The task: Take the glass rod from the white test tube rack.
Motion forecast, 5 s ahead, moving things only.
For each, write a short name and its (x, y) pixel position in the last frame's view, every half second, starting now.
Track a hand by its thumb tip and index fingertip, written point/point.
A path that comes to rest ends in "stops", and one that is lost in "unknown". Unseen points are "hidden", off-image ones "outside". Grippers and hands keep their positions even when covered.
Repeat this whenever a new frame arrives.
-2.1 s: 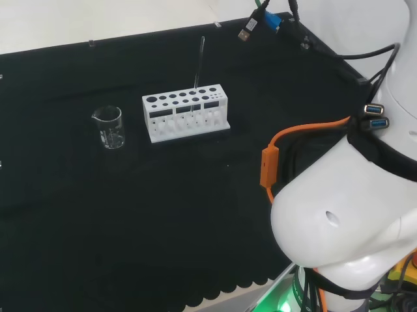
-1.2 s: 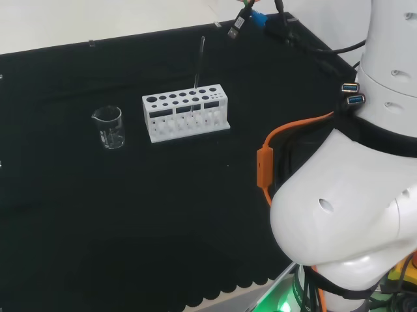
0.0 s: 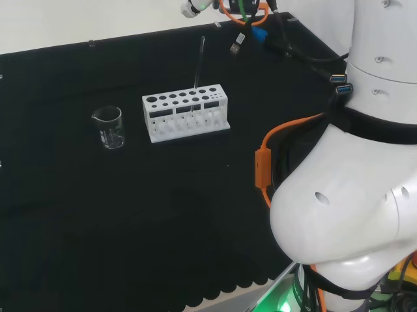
white and black robot hand: (186, 12)/(197, 1) (185, 19)/(196, 4) (184, 29)/(195, 9) (183, 40)/(194, 18) (182, 50)/(192, 29) (185, 55)/(193, 35) (188, 60)/(195, 41) (192, 61)/(195, 45) (195, 61)/(195, 48) (196, 61)/(196, 50) (197, 62)/(197, 51)

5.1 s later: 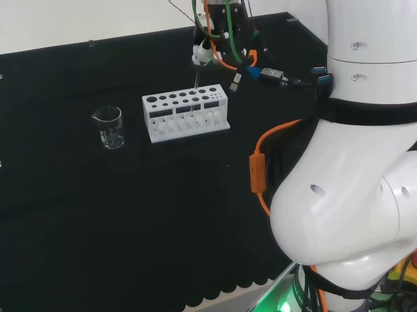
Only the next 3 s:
clear glass rod: (197, 80) (196, 80) (195, 76) (194, 69) (192, 60) (189, 52) (183, 45)
white and black robot hand: (197, 62)/(197, 52) (197, 64)/(194, 55) (197, 60)/(192, 50) (194, 51)/(189, 42) (191, 41)/(185, 31) (187, 31)/(182, 21) (182, 23)/(177, 13)

